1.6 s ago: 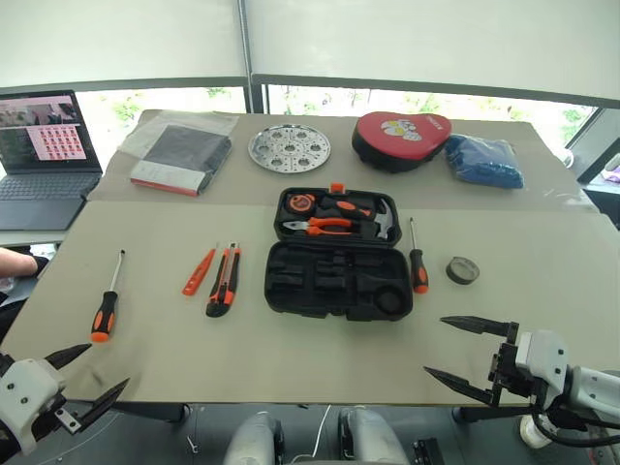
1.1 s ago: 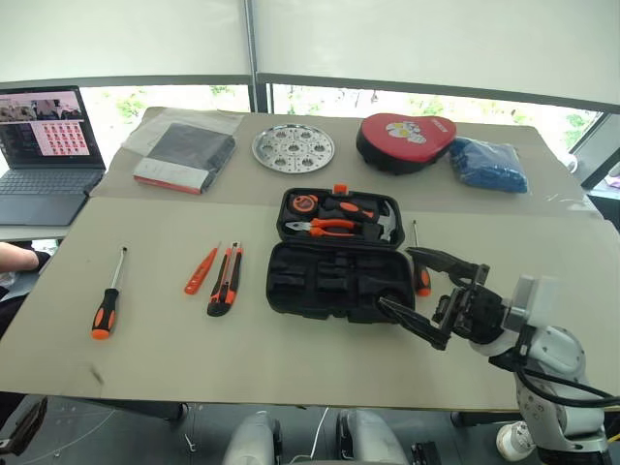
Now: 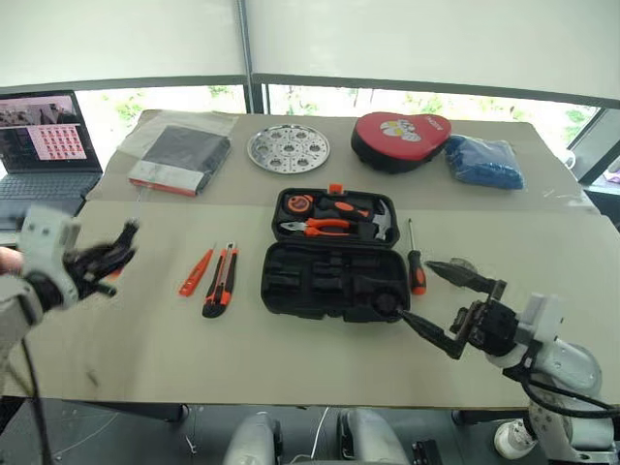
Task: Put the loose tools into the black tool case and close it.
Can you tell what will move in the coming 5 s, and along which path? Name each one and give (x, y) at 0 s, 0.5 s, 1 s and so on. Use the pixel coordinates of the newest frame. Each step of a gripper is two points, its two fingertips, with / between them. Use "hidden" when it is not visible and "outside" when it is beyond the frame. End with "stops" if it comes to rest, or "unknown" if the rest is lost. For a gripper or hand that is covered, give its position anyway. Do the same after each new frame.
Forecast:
black and orange screwdriver: (127, 236) (204, 244) (280, 252) (326, 257) (326, 256) (326, 256) (326, 256) (326, 256) (326, 256) (325, 256) (319, 257)
black and orange screwdriver: (418, 260) (418, 260) (418, 260) (418, 260) (418, 260) (418, 260) (418, 260) (418, 260) (418, 260) (423, 250) (429, 218)
left gripper: (128, 245)/(136, 251) (198, 248)/(203, 255) (268, 252)/(271, 259) (316, 251)/(319, 261) (327, 244)/(333, 255) (322, 247)/(327, 255) (299, 248)/(307, 268) (229, 257)/(243, 303) (249, 253)/(262, 303) (251, 254)/(265, 304) (243, 254)/(259, 302)
right gripper: (424, 263)/(397, 310) (436, 254)/(406, 297) (448, 246)/(414, 285) (449, 248)/(415, 282) (444, 258)/(411, 291) (458, 265)/(423, 294) (477, 270)/(439, 293) (484, 264)/(451, 276) (428, 260)/(423, 265) (420, 259)/(417, 265) (434, 229)/(430, 235)

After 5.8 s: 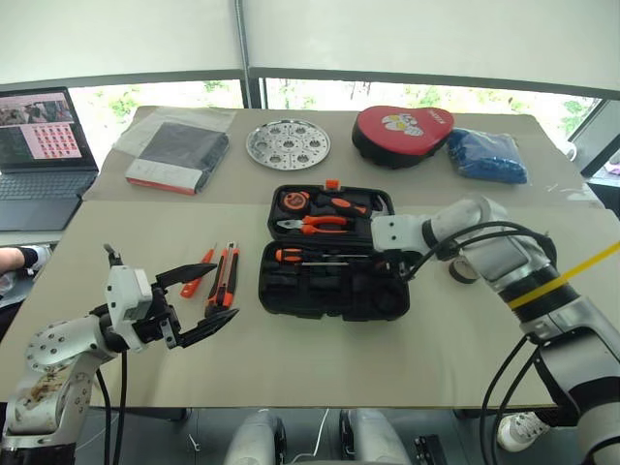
orange voltage tester pen: (199, 271) (199, 271) (199, 271) (199, 271) (199, 271) (199, 271) (191, 273) (179, 269) (271, 267) (303, 273) (310, 274)
left gripper: (218, 264)/(239, 309) (220, 261)/(242, 305) (219, 264)/(241, 307) (206, 277)/(229, 316) (137, 301)/(170, 323) (95, 296)/(137, 303) (183, 276)/(202, 274) (179, 270)/(186, 274) (261, 261)/(275, 280) (290, 267)/(295, 282) (297, 267)/(299, 281)
right gripper: (373, 260)/(371, 270) (365, 260)/(363, 272) (345, 258)/(343, 265) (330, 257)/(327, 263) (373, 252)/(364, 275) (414, 239)/(397, 285) (374, 224)/(365, 283) (373, 222)/(363, 279) (408, 247)/(399, 298) (416, 269)/(406, 314) (413, 273)/(404, 319)

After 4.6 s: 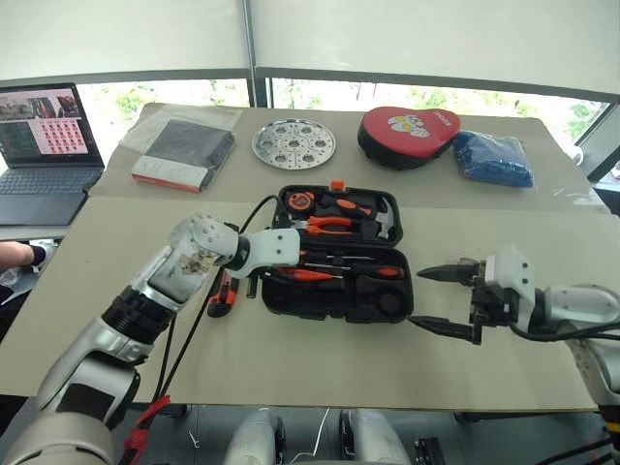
black tool case: (333, 254) (333, 254) (333, 254) (333, 254) (333, 254) (333, 254) (333, 254) (333, 254) (337, 257) (343, 262) (343, 262)
left gripper: (294, 268)/(295, 282) (298, 266)/(300, 281) (299, 266)/(300, 281) (299, 266)/(300, 281) (297, 265)/(298, 279) (295, 265)/(296, 279) (293, 265)/(294, 278) (293, 264)/(294, 278) (304, 261)/(306, 279) (317, 258)/(321, 276) (314, 268)/(318, 274)
right gripper: (417, 273)/(406, 318) (413, 273)/(403, 320) (409, 273)/(398, 318) (404, 272)/(393, 317) (400, 273)/(387, 318) (398, 274)/(386, 318) (395, 275)/(384, 319) (394, 275)/(384, 319) (393, 272)/(382, 315) (390, 267)/(379, 309) (392, 264)/(379, 306)

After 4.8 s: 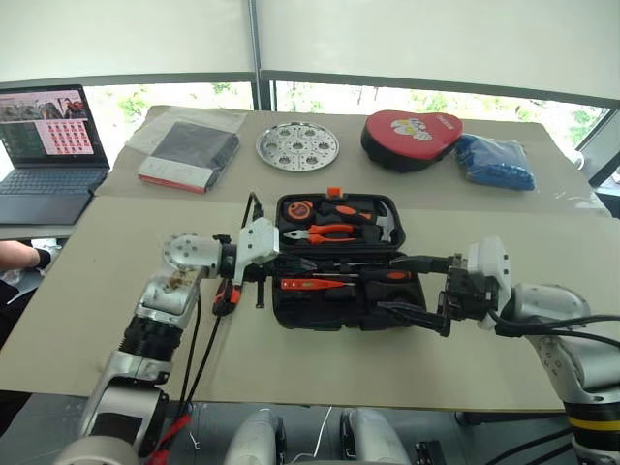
orange and black utility knife: (225, 281) (225, 281) (225, 281) (225, 281) (225, 281) (225, 281) (227, 280) (227, 267) (305, 294) (325, 305) (332, 305)
left gripper: (314, 263)/(318, 268) (314, 275)/(318, 282) (316, 279)/(319, 285) (312, 280)/(315, 287) (219, 281)/(242, 300) (167, 283)/(203, 303) (200, 285)/(230, 289) (216, 269)/(241, 273) (293, 284)/(303, 308) (312, 295)/(319, 316) (319, 296)/(326, 316)
right gripper: (388, 263)/(377, 304) (396, 266)/(383, 308) (398, 269)/(385, 310) (398, 269)/(385, 310) (433, 255)/(412, 297) (441, 252)/(423, 303) (423, 252)/(410, 308) (428, 256)/(415, 310) (469, 277)/(453, 327) (468, 285)/(452, 335) (459, 283)/(443, 334)

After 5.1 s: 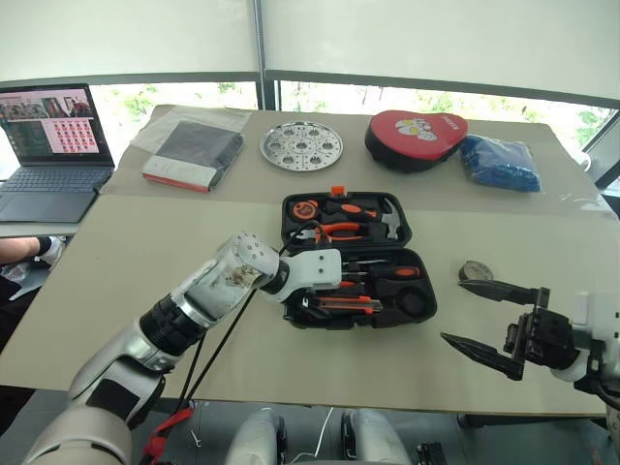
orange and black utility knife: (334, 305) (348, 291) (344, 300) (342, 305) stops
roll of black tape: (471, 273) (471, 273) (471, 273) (471, 273) (471, 273) (471, 273) (471, 273) (471, 273) (471, 273) (474, 274) (434, 273)
left gripper: (321, 295)/(328, 316) (332, 283)/(339, 303) (332, 289)/(340, 311) (345, 281)/(352, 313) (347, 285)/(354, 305) (348, 293)/(352, 299) (349, 299)/(353, 306) (265, 248)/(278, 292) (249, 255)/(261, 302) (278, 263)/(285, 319) (273, 273)/(279, 328)
right gripper: (457, 283)/(441, 333) (452, 284)/(436, 333) (451, 283)/(435, 331) (449, 283)/(432, 331) (451, 283)/(433, 330) (453, 284)/(433, 329) (455, 281)/(434, 325) (555, 321)/(515, 346) (502, 260)/(479, 295) (474, 273)/(464, 288) (432, 277)/(425, 288)

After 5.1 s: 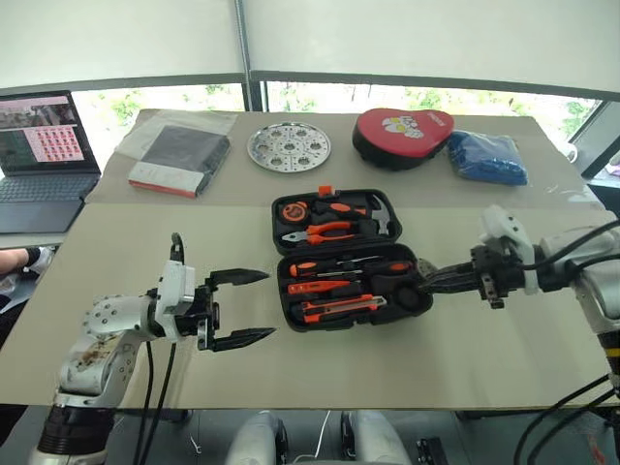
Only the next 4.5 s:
black and orange screwdriver: (337, 263) (337, 263) (338, 268) (333, 269) (329, 275) (330, 282) (330, 284) (330, 284) (338, 283) (338, 283)
black and orange screwdriver: (374, 270) (374, 270) (377, 276) (372, 276) (367, 288) (369, 297) (369, 298) (369, 298) (378, 295) (378, 295)
orange voltage tester pen: (325, 286) (325, 286) (327, 290) (323, 291) (313, 296) (312, 304) (312, 305) (312, 305) (324, 305) (324, 305)
orange and black utility knife: (342, 309) (342, 309) (344, 314) (339, 314) (327, 322) (326, 331) (326, 332) (326, 332) (339, 332) (339, 332)
roll of black tape: (423, 273) (418, 294) (418, 305) (412, 305) (403, 322) (404, 333) (405, 335) (405, 335) (418, 329) (418, 329)
black tool case: (354, 260) (354, 260) (356, 264) (351, 265) (345, 273) (346, 281) (347, 282) (347, 282) (356, 279) (356, 279)
left gripper: (270, 275)/(276, 329) (259, 280)/(268, 331) (249, 276)/(263, 322) (258, 263)/(262, 275) (277, 257)/(278, 262) (265, 261)/(266, 265) (257, 248)/(259, 251) (274, 237)/(277, 241) (283, 246)/(285, 251) (294, 242)/(295, 248)
right gripper: (423, 277)/(417, 288) (416, 294)/(408, 306) (413, 289)/(413, 324) (423, 251)/(419, 265) (412, 265)/(411, 271) (416, 279)/(416, 284) (414, 251)/(412, 255) (402, 248)/(400, 254) (405, 244)/(404, 250) (406, 244)/(405, 250)

